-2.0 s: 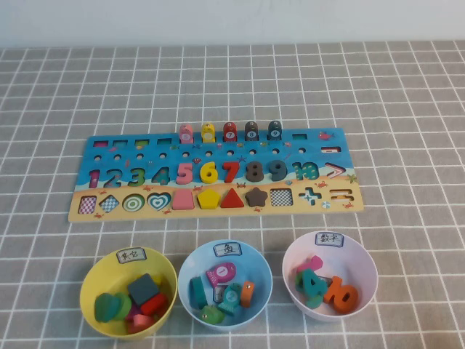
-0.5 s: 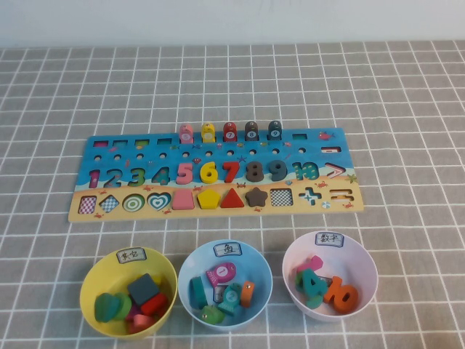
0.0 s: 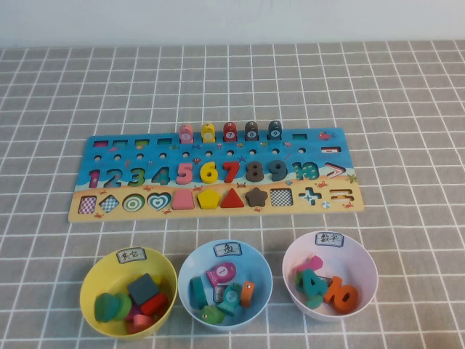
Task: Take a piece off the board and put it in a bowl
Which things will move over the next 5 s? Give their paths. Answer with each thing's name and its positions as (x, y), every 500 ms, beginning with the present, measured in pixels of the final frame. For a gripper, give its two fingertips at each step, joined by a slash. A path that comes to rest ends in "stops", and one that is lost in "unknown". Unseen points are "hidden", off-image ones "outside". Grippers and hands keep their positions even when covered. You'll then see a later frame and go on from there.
robot's left gripper: outside outside (61, 199)/(61, 199) (114, 132)/(114, 132) (186, 124)/(186, 124) (169, 123)/(195, 126) (170, 126)/(196, 129) (160, 119)/(187, 120) (165, 124)/(190, 125) (168, 124)/(193, 125) (170, 129)/(194, 130)

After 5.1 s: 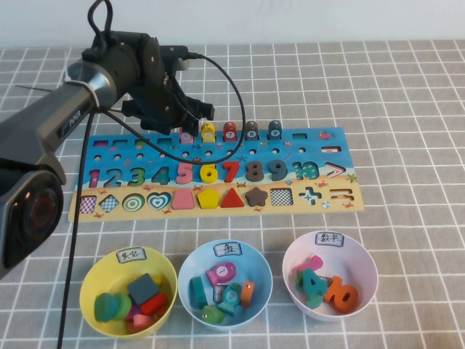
pink wooden fish piece: (186, 133) (186, 133) (186, 133) (186, 133) (186, 132) (186, 131) (179, 123) (161, 104) (155, 86) hidden hidden
robot's left gripper: (172, 129)/(193, 130) (175, 128)/(196, 128) (176, 133)/(196, 133) (177, 132)/(195, 132) (180, 132)/(194, 133) (181, 133)/(192, 133) (181, 128)/(192, 128) (160, 103)/(172, 104) (148, 63)/(162, 66) (137, 114)/(153, 119) (99, 252)/(114, 258)

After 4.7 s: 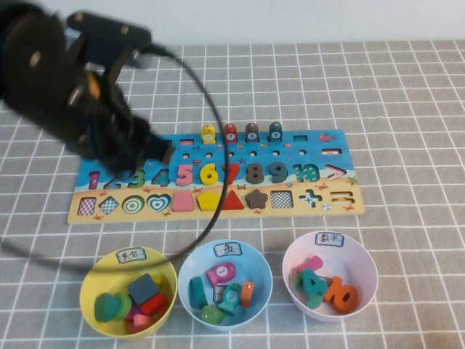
pink wooden fish piece: hidden hidden hidden (217, 314) (225, 313) (233, 312) (238, 311) stops
orange wooden fish piece: (247, 294) hidden hidden hidden hidden hidden (256, 281) stops
robot's left gripper: (121, 149)/(137, 154) (97, 305)/(112, 312) (178, 306)/(191, 316) (216, 298)/(230, 306) (215, 299)/(229, 306) (209, 289)/(238, 305) (188, 284)/(190, 285) (130, 308)/(130, 308) (120, 328)/(121, 328) (32, 263)/(32, 263) outside

